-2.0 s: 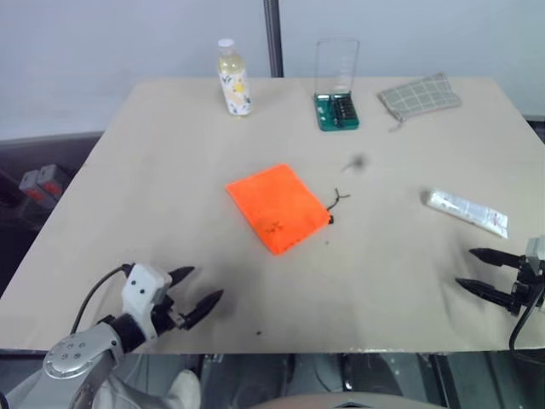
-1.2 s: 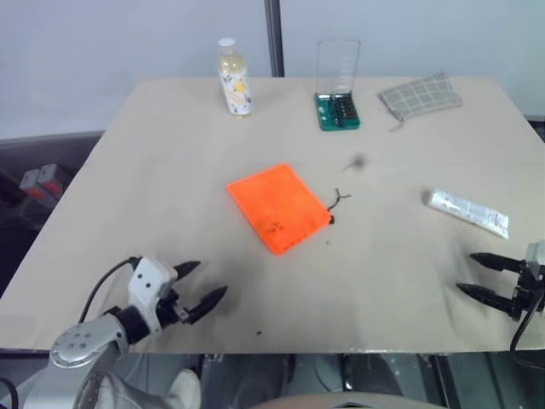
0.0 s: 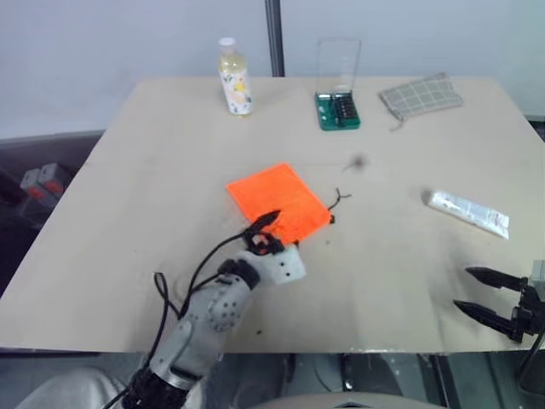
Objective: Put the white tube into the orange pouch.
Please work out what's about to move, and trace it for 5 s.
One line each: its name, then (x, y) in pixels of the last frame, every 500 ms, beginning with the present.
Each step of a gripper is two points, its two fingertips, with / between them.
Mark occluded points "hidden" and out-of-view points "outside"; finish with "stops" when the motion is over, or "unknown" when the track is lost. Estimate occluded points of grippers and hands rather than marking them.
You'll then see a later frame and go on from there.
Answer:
orange drawstring pouch: (278, 207) (279, 207) (280, 206) (280, 206) (279, 203) (278, 201) (278, 204) (278, 204) (276, 202) (276, 198) (280, 196)
white tube: (468, 212) (468, 212) (468, 212) (468, 212) (468, 212) (468, 212) (468, 212) (464, 206) (450, 211) (381, 238) (383, 243)
left gripper: (280, 210)/(299, 239) (280, 207)/(299, 237) (279, 205)/(299, 236) (278, 204)/(300, 234) (280, 203)/(296, 227) (282, 209)/(287, 219) (295, 216)/(298, 220) (292, 216)/(295, 220) (295, 213)/(299, 216) (294, 203)/(299, 204) (293, 201)/(299, 203)
right gripper: (465, 269)/(452, 301) (467, 273)/(453, 303) (465, 275)/(451, 305) (464, 276)/(448, 307) (462, 272)/(444, 301) (465, 254)/(444, 280) (493, 191)/(461, 217) (471, 201)/(450, 220) (456, 207)/(445, 220) (377, 212)/(372, 228) (346, 233)/(343, 250)

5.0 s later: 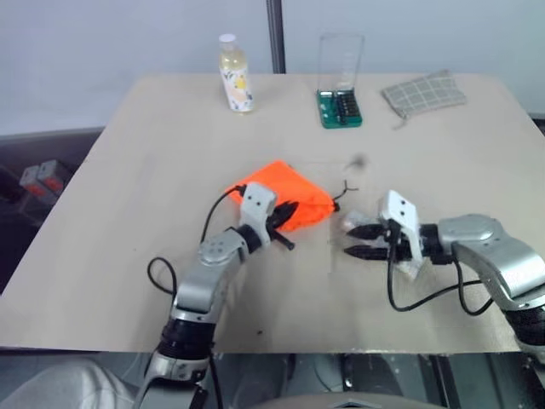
orange drawstring pouch: (280, 196) (279, 196) (278, 197) (276, 197) (277, 197) (284, 209) (284, 208) (287, 212) (289, 210) (286, 213) (281, 216)
white tube: (383, 243) (382, 241) (370, 239) (344, 228) (326, 220) (307, 210) (304, 209) (299, 210) (300, 213) (299, 216) (297, 217)
left gripper: (293, 201)/(299, 203) (295, 202)/(301, 204) (298, 201)/(304, 203) (297, 202)/(303, 203) (297, 205)/(303, 207) (320, 216)/(326, 218) (324, 225)/(330, 226) (324, 228)/(329, 230) (303, 224)/(309, 226) (305, 237)/(310, 239) (313, 249)/(318, 251)
right gripper: (346, 233)/(343, 250) (393, 241)/(381, 268) (382, 242)/(375, 257) (360, 232)/(355, 241) (344, 220)/(340, 228) (331, 206)/(328, 212) (325, 208)/(322, 214) (317, 206)/(314, 218) (341, 205)/(339, 218) (335, 198)/(335, 202) (331, 204)/(329, 208)

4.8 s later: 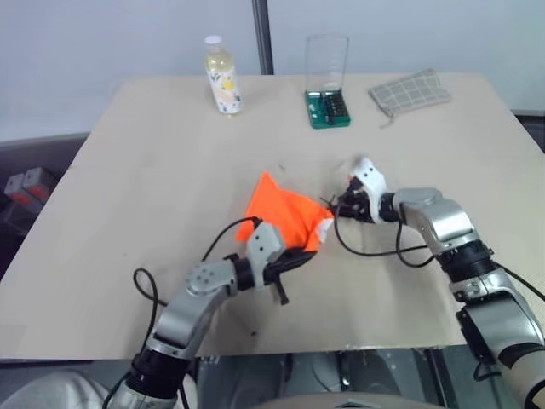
orange drawstring pouch: (281, 216) (280, 216) (284, 214) (285, 199) (295, 179) (300, 174) (301, 174) (301, 180) (301, 194) (301, 207) (296, 220)
left gripper: (311, 250)/(317, 251) (315, 248)/(321, 250) (313, 232)/(321, 240) (280, 192)/(294, 206) (299, 93)/(317, 109) (320, 41)/(339, 56) (325, 44)/(336, 52) (319, 71)/(327, 78) (302, 121)/(312, 136) (284, 172)/(296, 193) (195, 251)/(216, 268)
right gripper: (331, 204)/(329, 209) (330, 202)/(329, 207) (340, 169)/(339, 173) (344, 79)/(341, 83) (340, 12)/(337, 12) (331, 0)/(327, 0) (326, 0)/(322, 0) (324, 0)/(321, 0) outside outside (423, 206)/(409, 225)

